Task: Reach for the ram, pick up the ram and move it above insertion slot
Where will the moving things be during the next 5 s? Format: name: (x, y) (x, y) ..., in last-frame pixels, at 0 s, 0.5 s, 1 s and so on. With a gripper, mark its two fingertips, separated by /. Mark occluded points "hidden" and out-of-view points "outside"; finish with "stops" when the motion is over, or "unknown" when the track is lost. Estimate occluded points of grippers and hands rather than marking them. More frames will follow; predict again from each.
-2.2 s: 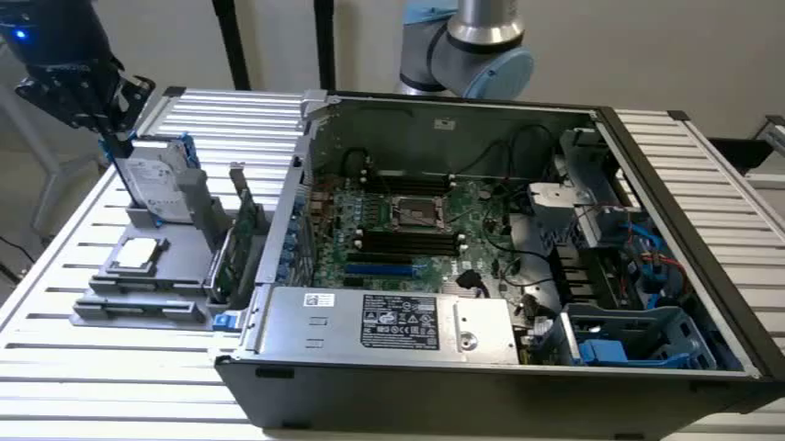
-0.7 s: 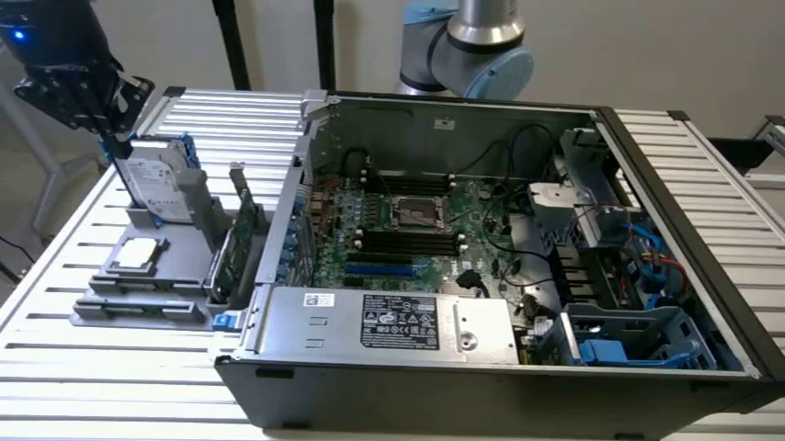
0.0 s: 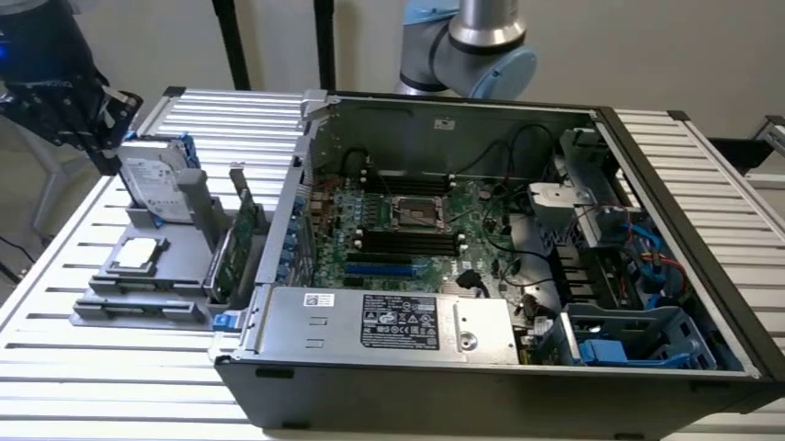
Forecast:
gripper: (115, 170)/(115, 170) (109, 181)/(108, 181) (109, 189)/(108, 189) (112, 196)/(112, 196) (111, 204)/(110, 204) (107, 212)/(106, 212) stops

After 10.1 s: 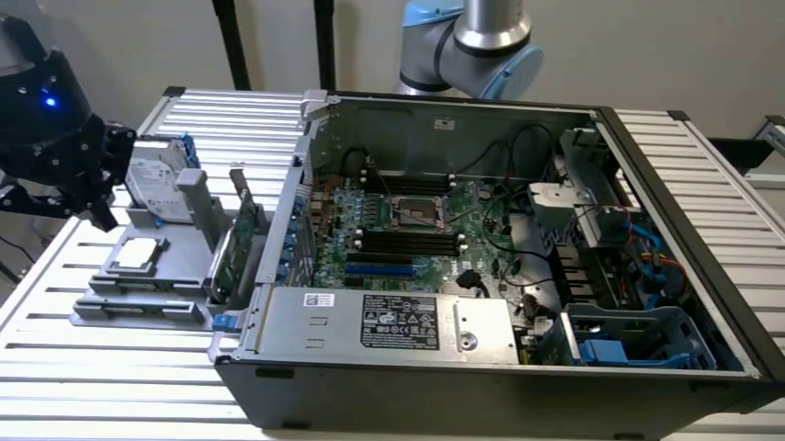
gripper: (108, 227)/(108, 227) (109, 229)/(109, 230) (110, 232)/(110, 232) (112, 234)/(111, 235) (114, 237)/(113, 238) (116, 240)/(115, 240) (116, 240)/(116, 241) (120, 237)/(113, 247) (124, 242)/(114, 257) (126, 249)/(117, 264) (127, 258)/(118, 273)

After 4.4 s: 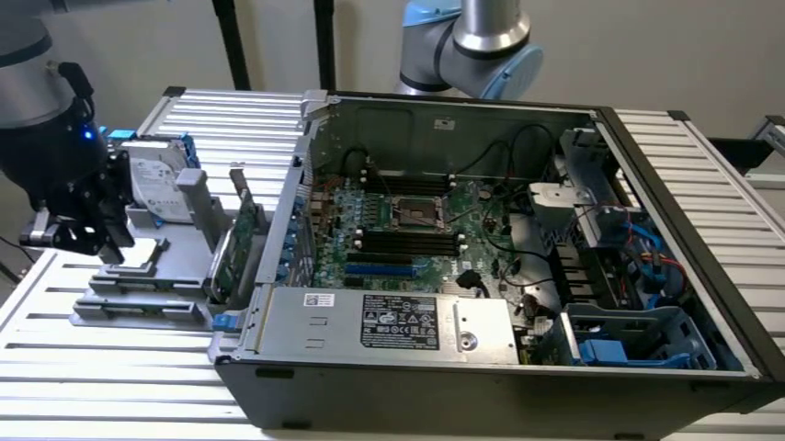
gripper: (126, 247)/(116, 262) (127, 256)/(118, 271) (128, 265)/(119, 281) (129, 275)/(120, 290) (131, 281)/(122, 296) (135, 285)/(126, 301) (138, 290)/(129, 305) (142, 292)/(134, 307) (145, 296)/(137, 311) stops

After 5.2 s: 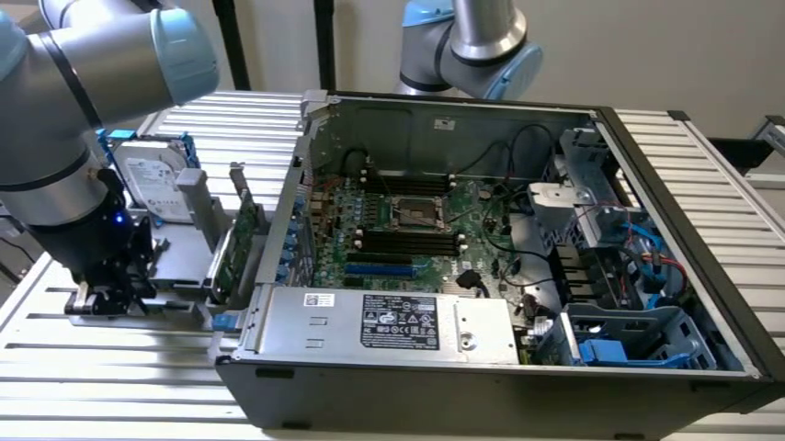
green RAM stick: (139, 307) (139, 307) (139, 307) (139, 307) (139, 307) (133, 301) (127, 293) (120, 286) (113, 278) (107, 268) (107, 254)
gripper: (147, 300)/(140, 315) (146, 301)/(139, 316) (147, 304)/(140, 319) (148, 305)/(141, 320) (145, 311)/(143, 314) (144, 311)/(143, 314) (141, 306)/(140, 309) (134, 296)/(132, 299) (128, 285)/(126, 288) (124, 273)/(123, 276) (122, 261)/(121, 264)

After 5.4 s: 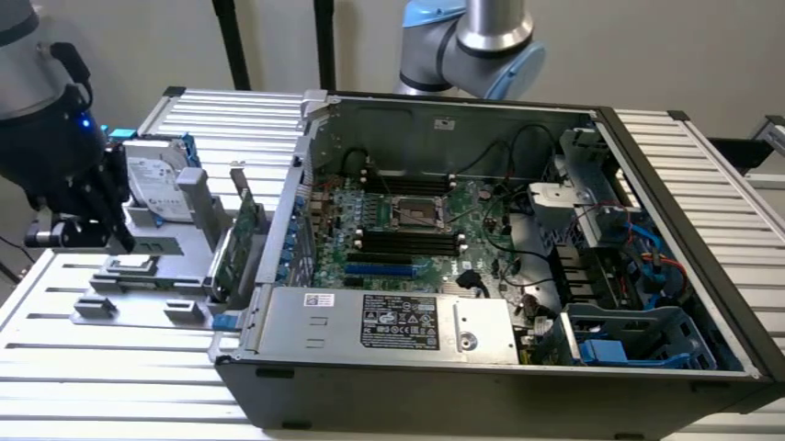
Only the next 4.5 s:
green RAM stick: (108, 244) (120, 229) (134, 216) (151, 203) (170, 194) (192, 186) (215, 179) (240, 175) (266, 173) (288, 174)
gripper: (126, 250)/(124, 253) (137, 236)/(135, 239) (151, 221)/(150, 224) (168, 208)/(167, 211) (189, 199)/(188, 202) (211, 192)/(210, 195) (234, 185)/(233, 188) (259, 179)/(258, 182) (284, 179)/(284, 182) (311, 180)/(310, 183)

